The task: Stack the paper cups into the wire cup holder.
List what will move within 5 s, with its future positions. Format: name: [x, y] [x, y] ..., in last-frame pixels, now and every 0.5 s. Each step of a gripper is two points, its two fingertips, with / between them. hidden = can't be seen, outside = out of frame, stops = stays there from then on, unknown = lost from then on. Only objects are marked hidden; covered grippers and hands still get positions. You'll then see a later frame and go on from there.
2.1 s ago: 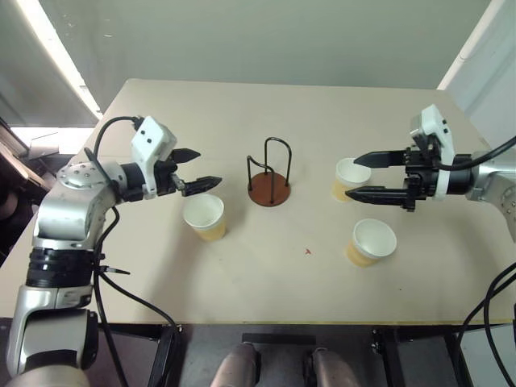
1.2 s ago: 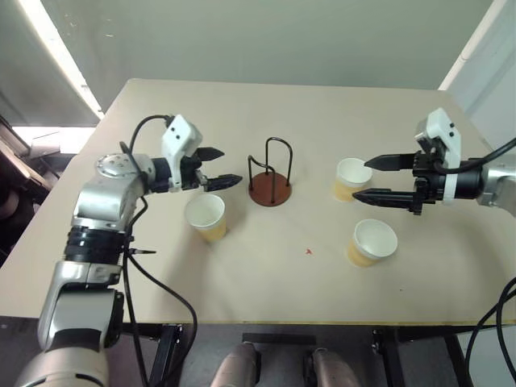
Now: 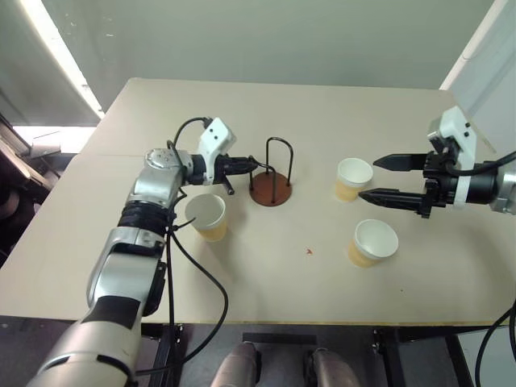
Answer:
wire cup holder with wooden base: [269, 176] [280, 191] [294, 209] [307, 228] [305, 228] [305, 228] stops
yellow paper cup: [352, 179] [352, 179] [352, 179] [352, 179] [352, 179] [352, 179] [352, 179] [353, 176] [344, 169] [320, 176] [318, 190]
left gripper: [257, 164]/[256, 167] [268, 175]/[267, 181] [282, 190]/[280, 199] [296, 205]/[293, 216] [275, 175]/[275, 199] [258, 156]/[261, 184] [229, 169]/[233, 198] [221, 169]/[223, 199] [221, 176]/[221, 206] [227, 182]/[225, 211] [225, 185]/[223, 214]
right gripper: [373, 163]/[358, 194] [381, 166]/[367, 199] [392, 169]/[378, 204] [403, 173]/[389, 210] [385, 163]/[373, 200] [361, 160]/[353, 194] [349, 166]/[347, 195] [350, 176]/[348, 188] [347, 172]/[343, 182] [327, 184]/[325, 195] [323, 188]/[324, 203]

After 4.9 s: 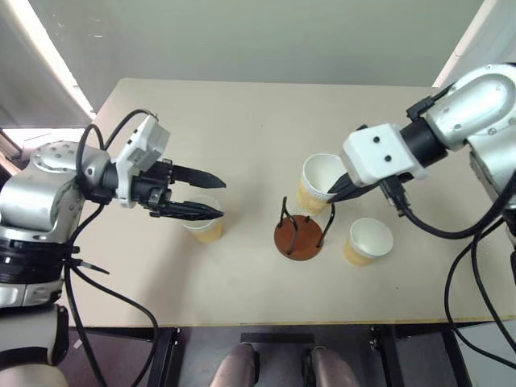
yellow paper cup: [321, 183] [304, 220] [304, 220] [304, 220] [304, 220] [304, 220] [307, 222] [309, 223] [306, 222] [305, 221] [303, 220]
yellow paper cup: [205, 218] [205, 218] [205, 218] [205, 218] [234, 183] [264, 148] [294, 172] [303, 179] [303, 190] [304, 201] [304, 212]
left gripper: [227, 185]/[224, 214] [220, 183]/[220, 213] [202, 214]/[196, 245] [201, 217]/[194, 246] [226, 182]/[228, 207] [251, 147]/[261, 168] [281, 168]/[289, 189] [291, 173]/[298, 194] [293, 185]/[298, 204] [291, 168]/[287, 197] [288, 150]/[276, 191]
right gripper: [327, 192]/[327, 202] [303, 170]/[315, 206] [326, 152]/[333, 189] [325, 154]/[331, 191] [335, 169]/[340, 205] [345, 183]/[350, 218] [375, 152]/[368, 186] [402, 162]/[391, 195] [396, 158]/[387, 196] [385, 186]/[377, 222] [373, 213]/[368, 248]

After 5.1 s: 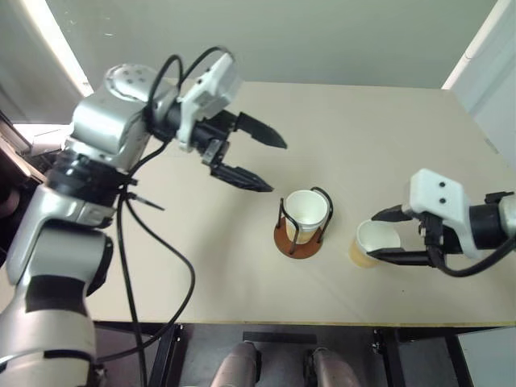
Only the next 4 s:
yellow paper cup: [372, 243] [372, 243] [372, 243] [365, 199] [324, 166] [314, 186] [309, 195] [304, 205] [302, 209]
left gripper: [287, 147]/[273, 189] [249, 163]/[239, 206] [231, 170]/[225, 214] [226, 172]/[219, 214] [229, 169]/[223, 212] [228, 170]/[222, 211] [222, 166]/[221, 203] [215, 161]/[220, 194] [210, 159]/[218, 189]
right gripper: [371, 219]/[366, 253] [373, 235]/[371, 263] [365, 248]/[362, 260] [366, 207]/[361, 217] [329, 176]/[325, 190] [323, 190]/[319, 202] [339, 162]/[329, 181] [355, 134]/[339, 160] [369, 125]/[349, 149]

